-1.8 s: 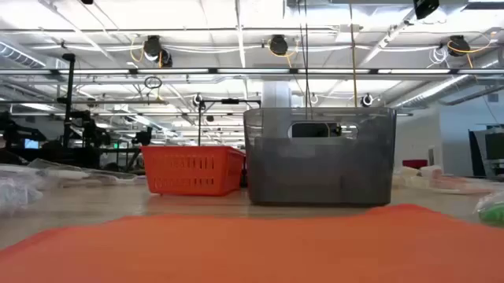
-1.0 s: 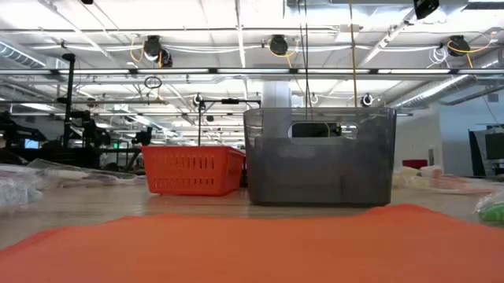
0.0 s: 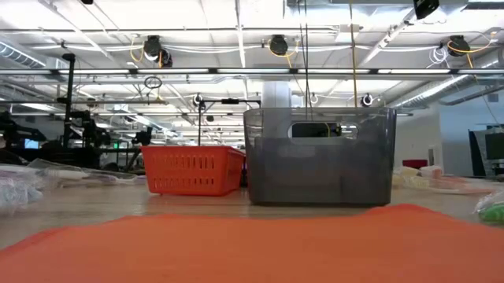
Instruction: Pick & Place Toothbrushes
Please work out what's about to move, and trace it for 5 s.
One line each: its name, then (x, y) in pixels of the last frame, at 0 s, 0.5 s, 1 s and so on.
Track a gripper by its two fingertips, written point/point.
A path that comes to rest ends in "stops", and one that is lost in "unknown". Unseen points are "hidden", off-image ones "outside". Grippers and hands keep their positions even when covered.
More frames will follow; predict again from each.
robot's right gripper: outside outside outside outside outside (431, 9)/(430, 10) (502, 85)/(502, 86) outside outside outside outside

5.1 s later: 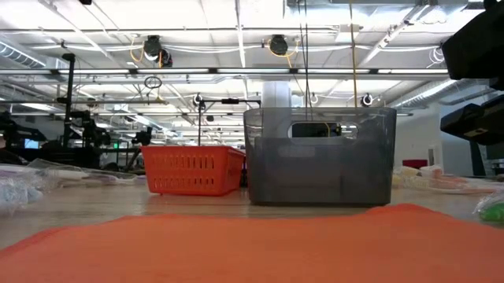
green wrapped toothbrush: (498, 211) (492, 209) (474, 112) (430, 51) (366, 6) (330, 4) (306, 5) (304, 4) (302, 4) stops
robot's left gripper: outside outside outside outside outside outside outside (247, 2)/outside outside outside (307, 0)/outside
robot's right gripper: outside outside outside (422, 29)/(422, 29) outside outside outside outside outside outside outside

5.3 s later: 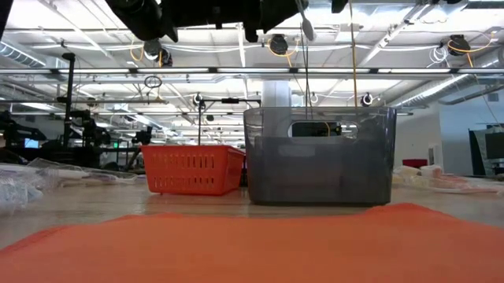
green wrapped toothbrush: (300, 4) (300, 4) (299, 4) (299, 4) (289, 7) (257, 30) (224, 68) (211, 97) (208, 127) (203, 147) (198, 168)
robot's left gripper: (307, 1)/outside (307, 2)/outside outside outside (300, 5)/(300, 5) (261, 42)/(261, 41) (228, 88)/(228, 88) (217, 110)/(218, 109) (212, 150)/(212, 150) (204, 154)/(209, 153) (204, 151)/(209, 150)

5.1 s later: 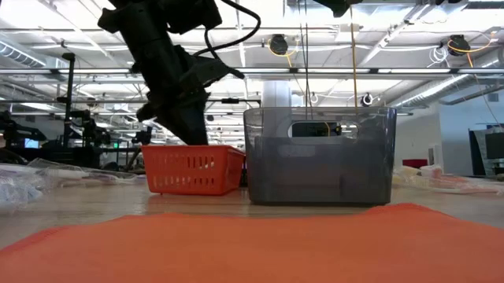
robot's left gripper: (201, 149)/(206, 147) (153, 137)/(156, 137) (107, 137)/(109, 139) (84, 155)/(86, 158) (93, 162)/(96, 164) (95, 168)/(97, 171) (100, 168)/(102, 170) (100, 168)/(103, 171) (107, 169)/(110, 171) (110, 170)/(113, 173) (113, 168)/(122, 174)

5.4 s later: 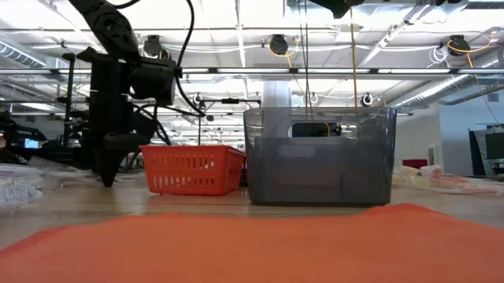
purple wrapped toothbrush: (91, 176) (93, 178) (103, 165) (143, 125) (199, 75) (229, 34) (255, 17) (277, 10) (285, 11) (286, 13) (287, 16)
robot's left gripper: (97, 179)/(104, 185) (108, 185)/(109, 185) (121, 171)/(122, 171) (146, 132)/(146, 132) (208, 79)/(208, 78) (239, 35)/(240, 35) outside outside outside outside (287, 5)/outside
robot's right gripper: outside outside outside outside outside outside/(294, 3) outside outside outside outside outside

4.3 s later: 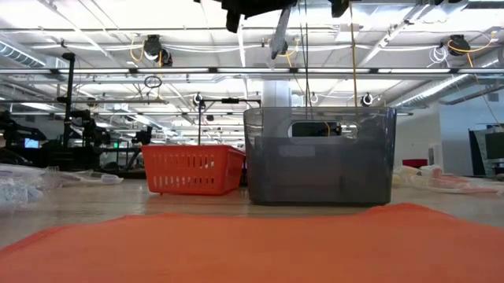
purple wrapped toothbrush: (285, 12) (286, 15) (296, 27) (313, 48) (331, 71) (344, 87) (349, 97) (344, 121) (334, 155) (326, 182) (326, 182)
robot's left gripper: outside (292, 4)/outside (272, 14)/(280, 7) (264, 20)/(271, 14) (264, 20)/(271, 14) (264, 20)/(271, 14) (264, 20)/(271, 14) (264, 20)/(271, 14) (264, 20)/(271, 14) (264, 21)/(271, 15) (261, 30)/(267, 25)
robot's right gripper: outside outside outside (309, 28)/(309, 29) (325, 62)/(325, 62) (337, 75)/(337, 76) (342, 88)/(341, 89) (339, 88)/(336, 101) (340, 79)/(333, 103) (339, 73)/(331, 99) (336, 62)/(326, 88)

